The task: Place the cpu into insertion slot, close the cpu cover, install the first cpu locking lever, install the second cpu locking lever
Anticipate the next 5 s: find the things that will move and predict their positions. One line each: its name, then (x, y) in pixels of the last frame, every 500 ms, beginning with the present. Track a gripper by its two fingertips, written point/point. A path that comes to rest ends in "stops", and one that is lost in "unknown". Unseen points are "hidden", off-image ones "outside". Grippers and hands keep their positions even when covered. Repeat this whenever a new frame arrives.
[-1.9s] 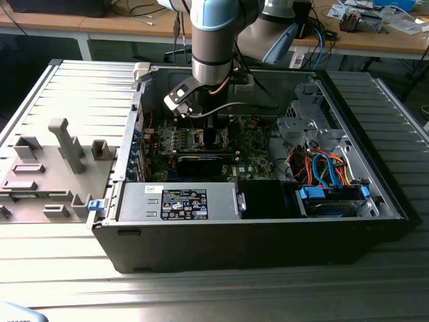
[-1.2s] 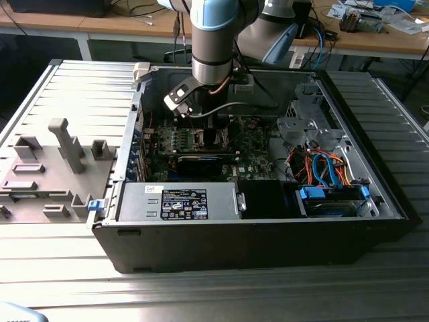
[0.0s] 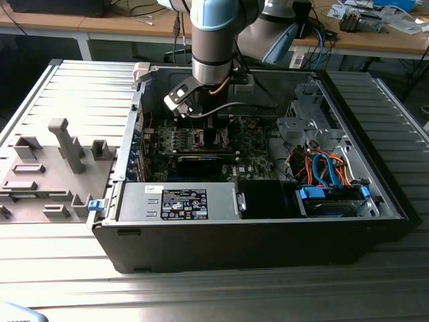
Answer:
gripper: (209, 146)/(208, 133) (209, 146)/(208, 132) (209, 143)/(209, 129) (209, 140)/(209, 130) (209, 137)/(209, 133) (209, 135)/(209, 135) stops

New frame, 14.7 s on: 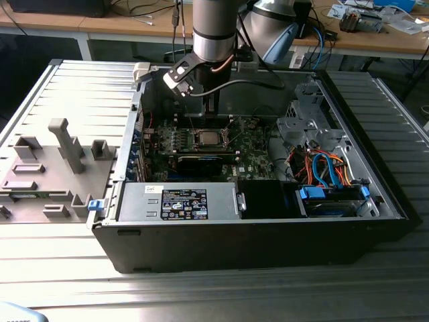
gripper: (210, 123)/(210, 123) (210, 123)/(210, 123) (210, 122)/(210, 121) (210, 121)/(210, 121) (210, 121)/(210, 121) (210, 120)/(210, 120) (210, 118)/(210, 118) (210, 116)/(210, 116) (210, 114)/(210, 114) stops

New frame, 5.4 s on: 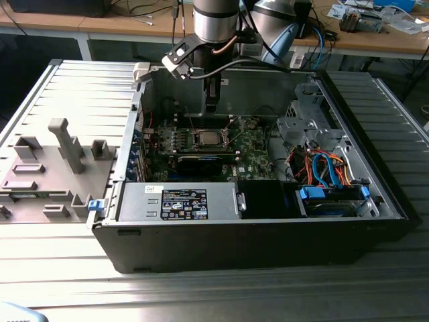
gripper: (211, 112)/(211, 111) (211, 112)/(211, 112) (212, 112)/(212, 112) (213, 112)/(213, 112) (214, 112)/(214, 112) (215, 112)/(215, 112) (216, 112)/(216, 112) (217, 112)/(217, 112) (218, 112)/(218, 112) stops

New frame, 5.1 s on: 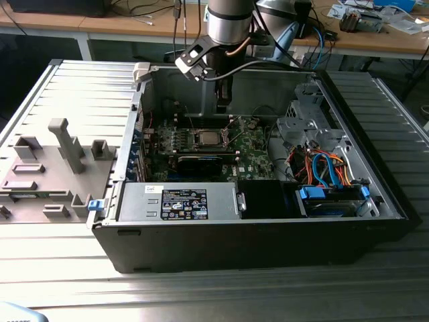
gripper: (221, 113)/(221, 112) (222, 113)/(222, 113) (223, 113)/(223, 113) (224, 113)/(224, 113) (225, 113)/(225, 113) (226, 113)/(226, 113) (227, 113)/(227, 113) (228, 113)/(228, 113) stops

